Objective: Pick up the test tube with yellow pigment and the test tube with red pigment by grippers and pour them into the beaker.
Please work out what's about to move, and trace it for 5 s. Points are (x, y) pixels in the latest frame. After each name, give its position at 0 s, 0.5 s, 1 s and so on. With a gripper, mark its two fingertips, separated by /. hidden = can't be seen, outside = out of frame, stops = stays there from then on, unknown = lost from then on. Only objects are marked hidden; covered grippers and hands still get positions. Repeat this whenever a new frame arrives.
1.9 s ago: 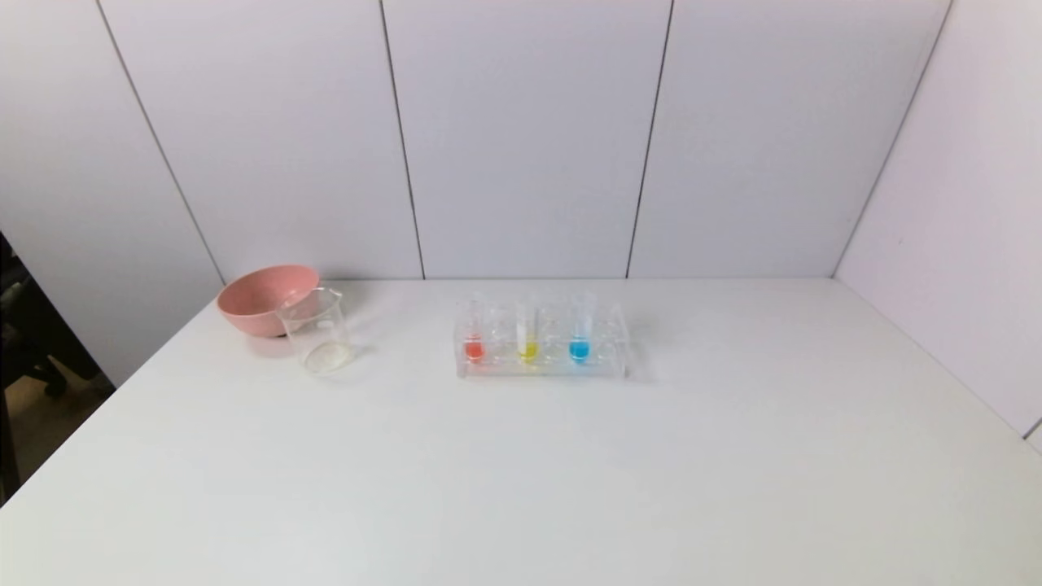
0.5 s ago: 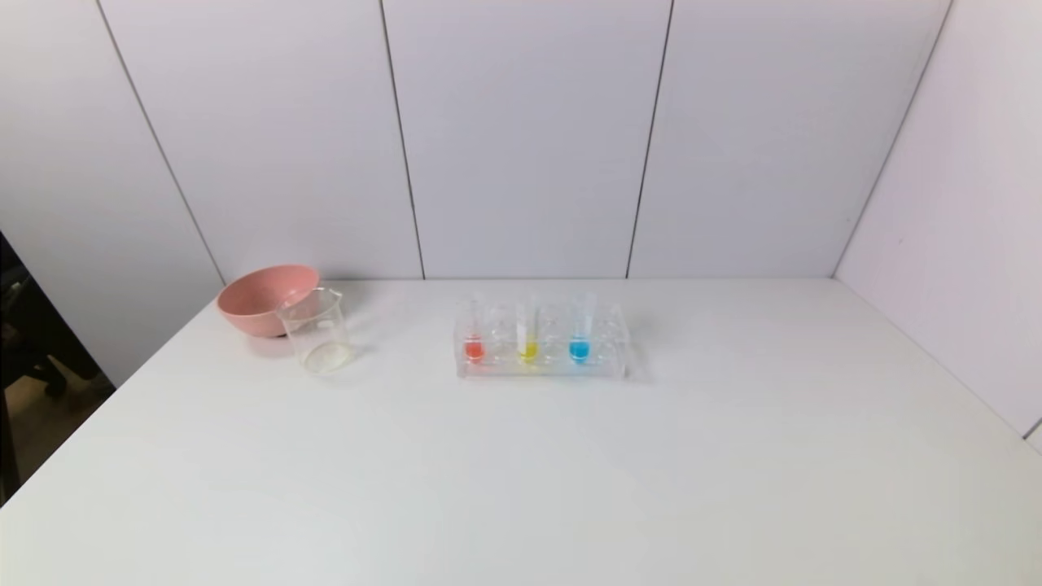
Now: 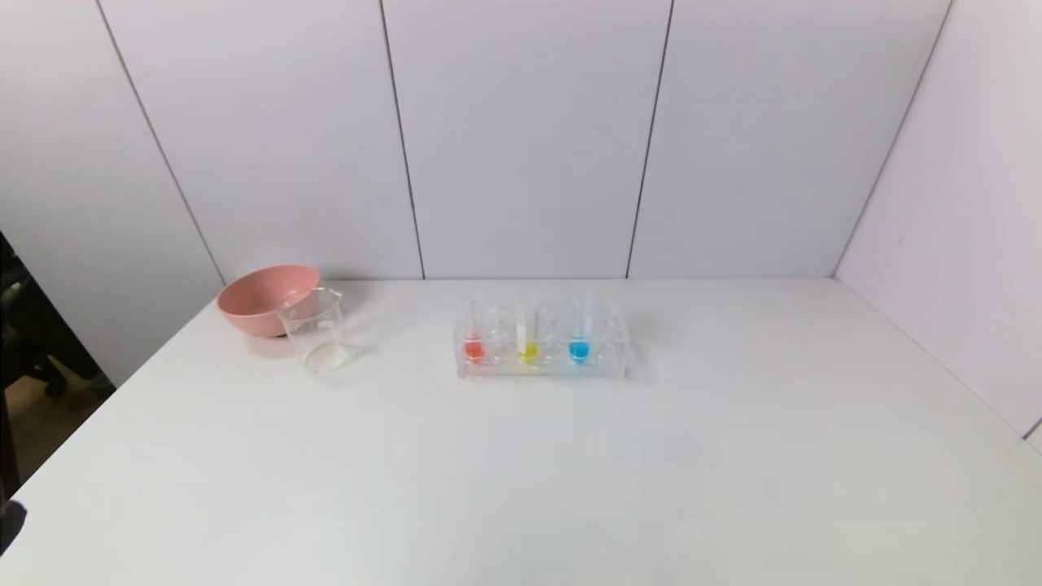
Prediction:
test tube with red pigment: (472, 332) (472, 332) (472, 332) (472, 332) hidden hidden hidden hidden hidden hidden (418, 313)
robot's left gripper: outside/(12, 490) (158, 358)/(238, 394) (356, 326)/(431, 351) (395, 307)/(474, 311) (413, 311)/(487, 312) (429, 309)/(499, 309) (439, 313)/(495, 313) (467, 311)/(482, 311) (469, 287)/(485, 288) (464, 266)/(481, 267) (404, 289)/(421, 293)

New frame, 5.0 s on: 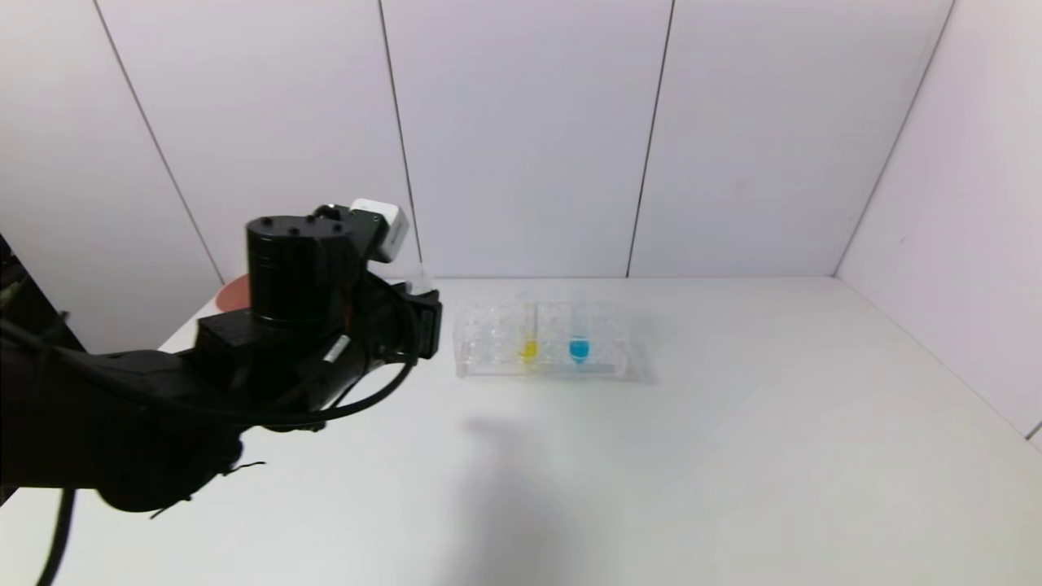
test tube with red pigment: (418, 313) (240, 331) (221, 320) (214, 307) (219, 303) (224, 299) (228, 296) (227, 294) (228, 292) stops
robot's left gripper: (404, 289)/(421, 293) (223, 307)/(241, 312) (187, 290)/(202, 299) (214, 284)/(226, 293) (216, 275)/(225, 285) (222, 281)/(229, 292) (245, 275)/(250, 288) stops

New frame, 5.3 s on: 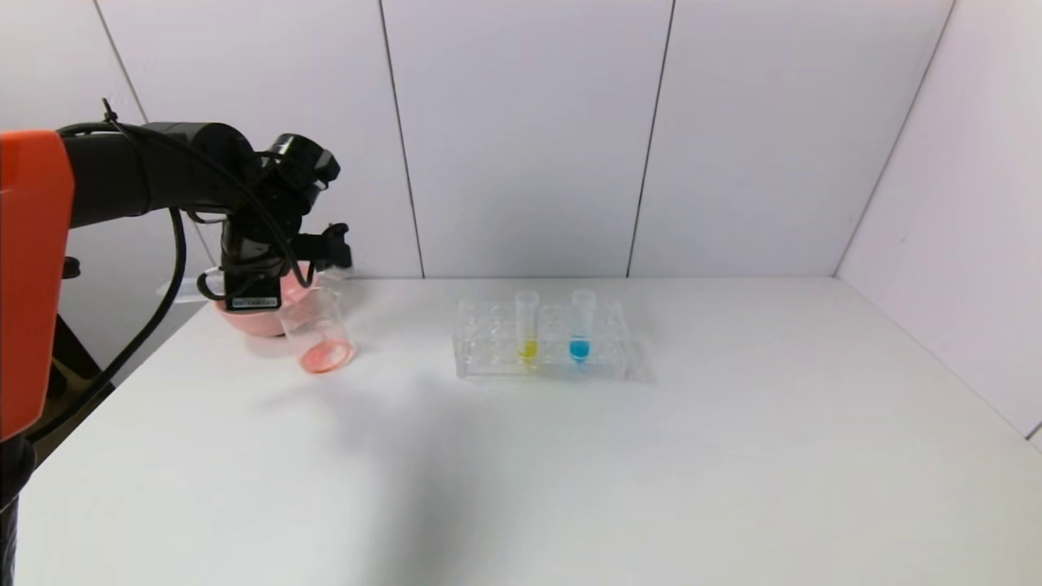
test tube with red pigment: (234, 286) (231, 283) (221, 263) (226, 261) (234, 262) (245, 269) (257, 276) (280, 289) (290, 295) stops
robot's left gripper: (244, 275)/(245, 290) (250, 272)/(251, 288) (233, 240)/(240, 255) (250, 241)/(267, 246) (223, 222)/(242, 221) (223, 234)/(239, 232) (231, 246)/(253, 244) (205, 247)/(271, 240) (233, 230)/(308, 228) (335, 312)/(402, 339) (418, 358)/(503, 386)

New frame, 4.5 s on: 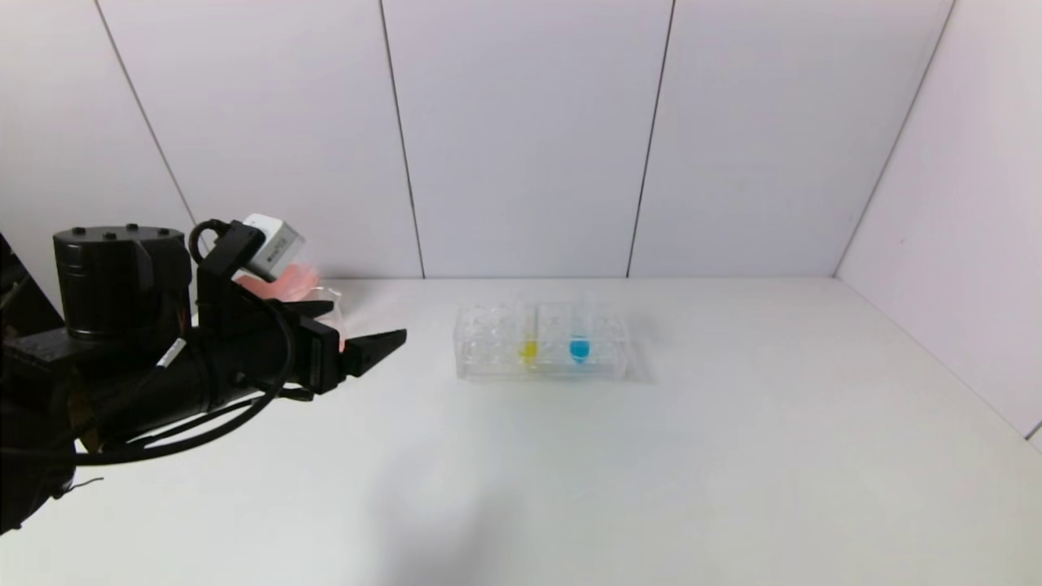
robot's left gripper: (329, 308)/(396, 332) (414, 358)/(498, 388) (459, 342)/(545, 350) (497, 336)/(575, 340) (491, 312)/(562, 311) (496, 311)/(565, 310) (493, 308)/(553, 306) (515, 304)/(531, 304) (516, 296)/(532, 296) (514, 252)/(531, 252) (496, 241)/(514, 242)

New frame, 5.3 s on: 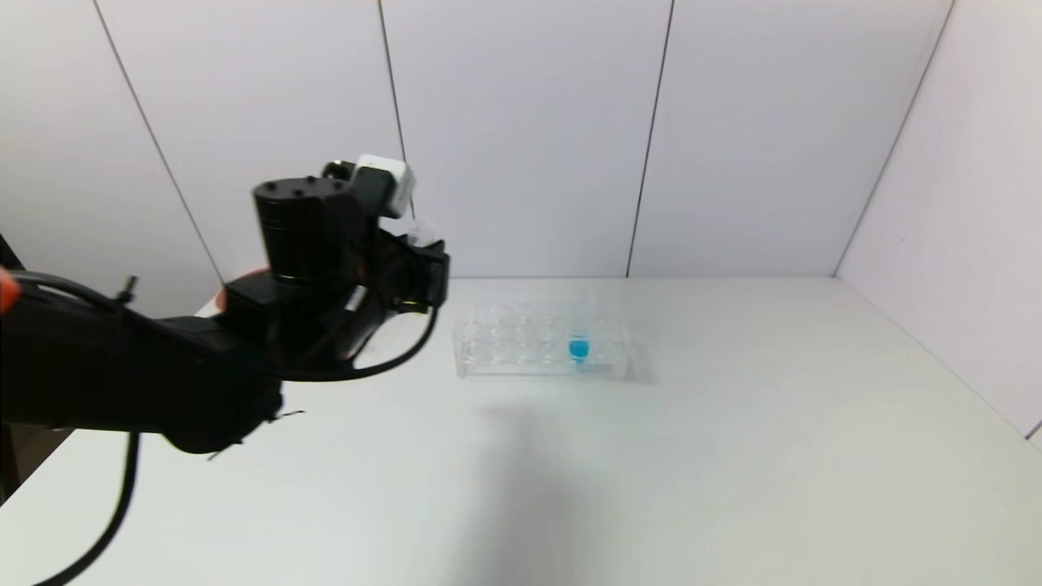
test tube with yellow pigment: (422, 267) (257, 289) (176, 293) (192, 278) (222, 281) (230, 287) (231, 292) (232, 296) (232, 301) stops
robot's left gripper: (416, 238)/(435, 242) (247, 259)/(263, 263) (167, 263)/(182, 269) (210, 254)/(222, 261) (248, 252)/(258, 260) (249, 263)/(258, 272) (258, 276)/(265, 287) (259, 276)/(264, 290) (255, 284)/(260, 298) (253, 294)/(257, 309) (249, 297)/(251, 312)

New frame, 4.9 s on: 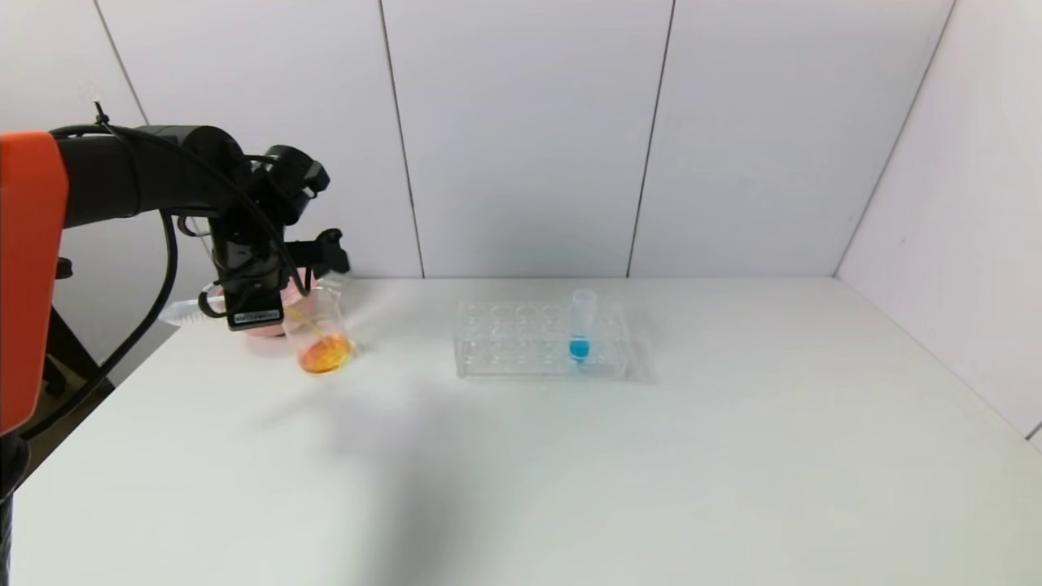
test tube with yellow pigment: (228, 306) (229, 306) (221, 301) (205, 283) (189, 265) (174, 234) (210, 245) (236, 260) (250, 271) (260, 282) (271, 293)
robot's left gripper: (250, 297)/(253, 313) (249, 298)/(251, 313) (249, 293)/(253, 309) (239, 272)/(249, 283) (193, 232)/(212, 234) (147, 200)/(168, 197) (187, 221)/(206, 217) (216, 235)/(233, 232) (223, 245)/(244, 242) (199, 253)/(261, 241) (207, 204)/(287, 195)

